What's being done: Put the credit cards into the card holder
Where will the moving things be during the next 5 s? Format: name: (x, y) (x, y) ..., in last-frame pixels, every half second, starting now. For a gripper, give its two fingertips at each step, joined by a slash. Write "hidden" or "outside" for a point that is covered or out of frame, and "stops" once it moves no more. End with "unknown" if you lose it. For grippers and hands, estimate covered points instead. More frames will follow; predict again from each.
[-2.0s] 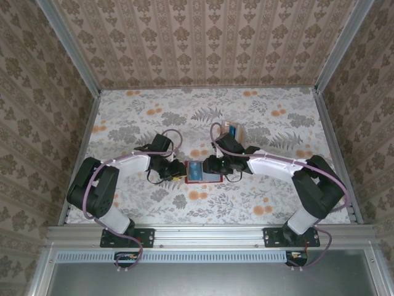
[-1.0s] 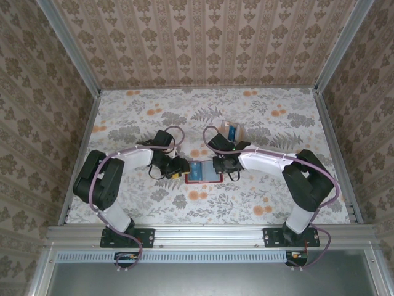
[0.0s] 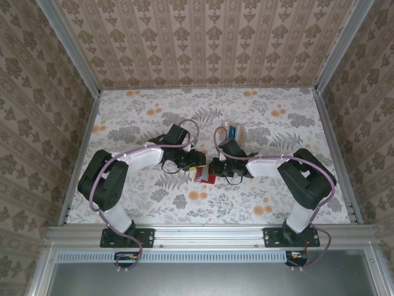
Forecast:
robot's left gripper: (199, 167)/(205, 165) (204, 168)/(211, 167) (204, 170)/(209, 169) (204, 171)/(208, 170) (205, 172)/(208, 171) (205, 172)/(208, 171) (200, 174)/(203, 173) stops
robot's right gripper: (209, 171)/(210, 171) (217, 171)/(222, 172) (220, 170)/(225, 171) (219, 169)/(225, 171) (214, 169)/(220, 171) (213, 170)/(218, 171) (213, 172)/(216, 172) (213, 171)/(215, 171) (213, 171)/(215, 171) (215, 168)/(217, 169) (215, 170)/(219, 171)

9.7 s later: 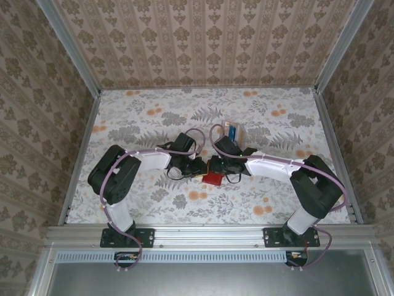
robot's right gripper: (212, 167)/(217, 167) (215, 167)/(222, 167) (217, 168)/(224, 169) (219, 170)/(223, 170) (220, 170)/(221, 170) (219, 170)/(220, 170) (216, 169)/(218, 170) (216, 170)/(216, 170) (214, 173)/(214, 173) (218, 172)/(218, 172) (216, 169)/(216, 169)

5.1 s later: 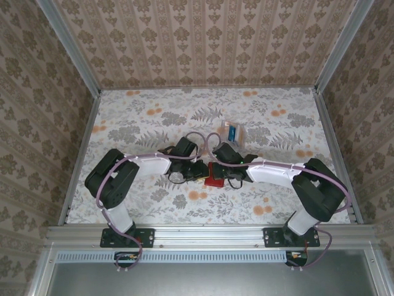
robot's right gripper: (216, 171)/(216, 171) (216, 171)/(216, 171) (216, 172)/(217, 172) (218, 168)/(218, 168) (215, 170)/(216, 170) (216, 169)/(218, 169) (216, 176)/(224, 174) (219, 175)/(224, 174) (217, 173)/(223, 171) stops

